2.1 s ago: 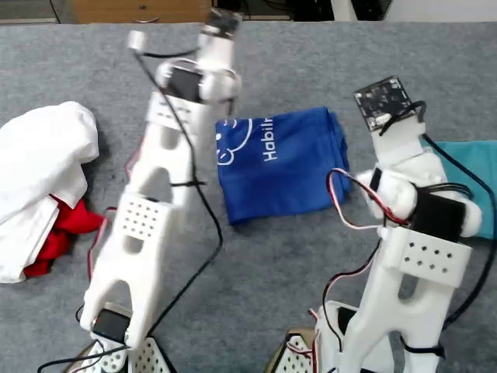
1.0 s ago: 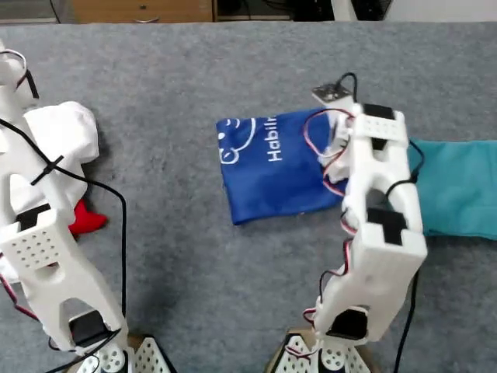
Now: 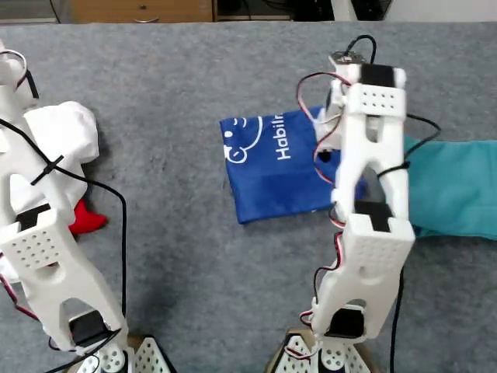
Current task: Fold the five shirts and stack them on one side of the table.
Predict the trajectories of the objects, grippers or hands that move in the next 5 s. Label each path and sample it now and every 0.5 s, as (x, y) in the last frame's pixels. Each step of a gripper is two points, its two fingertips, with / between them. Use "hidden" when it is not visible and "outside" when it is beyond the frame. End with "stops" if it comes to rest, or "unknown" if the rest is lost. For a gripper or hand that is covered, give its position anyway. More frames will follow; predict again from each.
blue printed shirt: (292, 162) (292, 162) (293, 162) (292, 159) (304, 147) (313, 137) (317, 132) stops
right gripper: (326, 155)/(337, 154) (317, 171)/(328, 170) (318, 176)/(327, 176) (323, 162)/(332, 159) (333, 142)/(341, 137) (341, 126)/(349, 120) (345, 119)/(353, 114) (335, 115)/(344, 111) (313, 112)/(323, 108) (297, 124)/(307, 119) (310, 113)/(321, 109)

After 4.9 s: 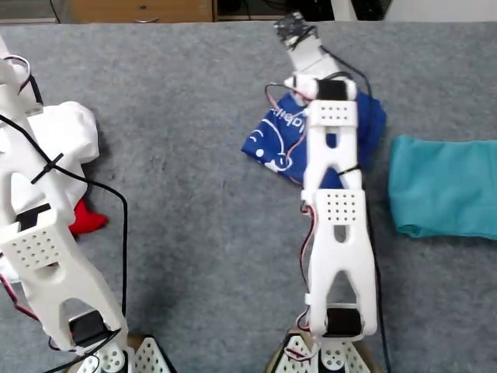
right gripper: (308, 113)/(318, 108) (322, 117)/(332, 112) (319, 117)/(329, 112) (290, 130)/(301, 124) (286, 132)/(296, 127) (293, 130)/(303, 124) (292, 127)/(302, 121) (304, 108)/(314, 104) (312, 104)/(326, 101) (326, 108)/(348, 111) (328, 117)/(353, 124)

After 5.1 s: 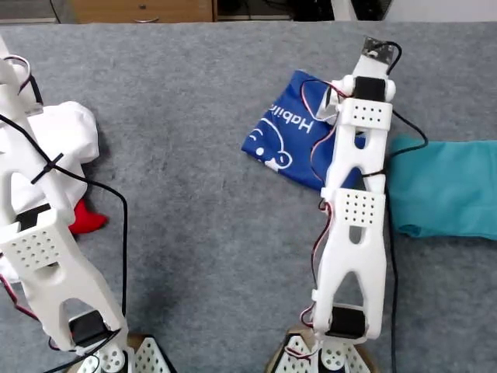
blue printed shirt: (317, 131) (317, 131) (316, 131) (317, 130) (324, 125) (348, 121) (365, 123) (383, 127) (394, 134) (403, 142) (415, 149)
right gripper: (328, 120)/(353, 127) (336, 123)/(357, 129) (337, 131)/(344, 134) (337, 128)/(344, 130) (340, 109)/(346, 110) (352, 97)/(358, 97) (364, 100)/(370, 99) (379, 104)/(385, 102) (390, 110)/(396, 107) (401, 116)/(407, 113) (415, 122)/(421, 118)

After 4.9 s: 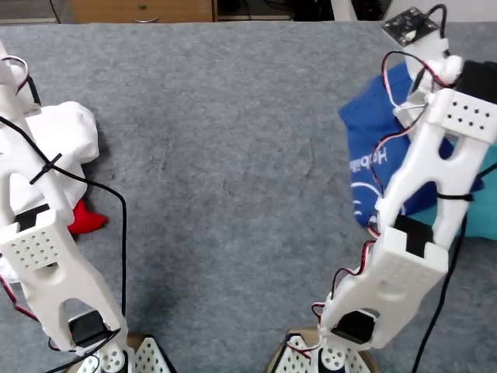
blue printed shirt: (410, 148) (433, 152) (455, 155) (461, 170) (466, 183) (464, 184) (461, 185) stops
left gripper: (31, 117)/(22, 120) (31, 117)/(22, 120) (31, 117)/(22, 120) (31, 117)/(22, 120) (31, 117)/(22, 120) (31, 117)/(22, 120) (33, 120)/(24, 124) (34, 123)/(25, 127) (14, 127)/(5, 131) (8, 183)/(0, 176) (22, 184)/(13, 180)
right gripper: (409, 121)/(415, 117) (440, 124)/(445, 120) (471, 127)/(476, 123) (485, 146)/(488, 142) (491, 162)/(493, 158) (462, 165)/(473, 160) (429, 194)/(443, 194) (415, 214)/(428, 217) (405, 194)/(418, 191) (390, 225)/(402, 220) (390, 232)/(402, 227)

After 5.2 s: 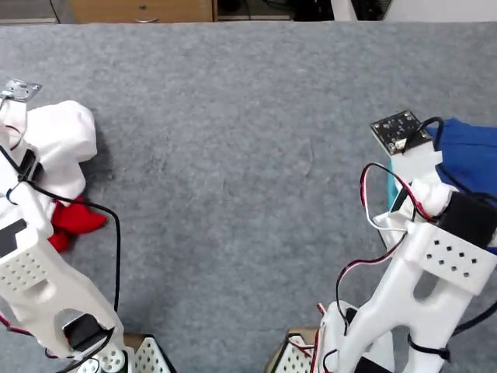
white shirt: (35, 180) (32, 164) (139, 131) (205, 174) (214, 188) (214, 188) (214, 188) (214, 188) (214, 189) (214, 190) (219, 182)
left gripper: (28, 185)/(19, 182) (13, 129)/(7, 128) (120, 103)/(114, 102) (202, 142)/(191, 138) (155, 130)/(134, 129) (109, 158)/(88, 157) (56, 181)/(39, 184) (38, 190)/(21, 194) stops
right gripper: (391, 235)/(401, 230) (391, 234)/(402, 229) (391, 234)/(402, 229) (391, 234)/(402, 229) (331, 232)/(348, 219) (258, 219)/(277, 209) (206, 206)/(226, 194) (184, 206)/(204, 191) (190, 213)/(205, 201) (201, 220)/(209, 214) (236, 194)/(243, 188)

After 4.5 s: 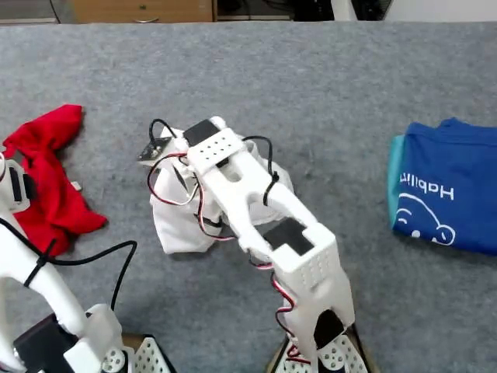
white shirt: (214, 190) (219, 182) (225, 175) (239, 174) (247, 176) (248, 177) (251, 174) (259, 164) (237, 181) (233, 190) (232, 193)
left gripper: (36, 191)/(19, 195) (39, 189)/(22, 193) (42, 187)/(25, 191) (101, 194)/(83, 193) (176, 219)/(156, 210) (222, 244)/(202, 232) (201, 229)/(194, 225) (149, 170)/(143, 169) (94, 163)/(88, 162) (101, 155)/(86, 161) (153, 210)/(135, 208)
right gripper: (201, 220)/(209, 214) (236, 194)/(243, 188) (272, 169)/(277, 163) (314, 158)/(319, 152) (332, 158)/(337, 153) (333, 160)/(338, 154) (345, 158)/(350, 153) (388, 159)/(393, 153) (387, 157)/(392, 152) (353, 168)/(359, 162) (348, 174)/(353, 169)

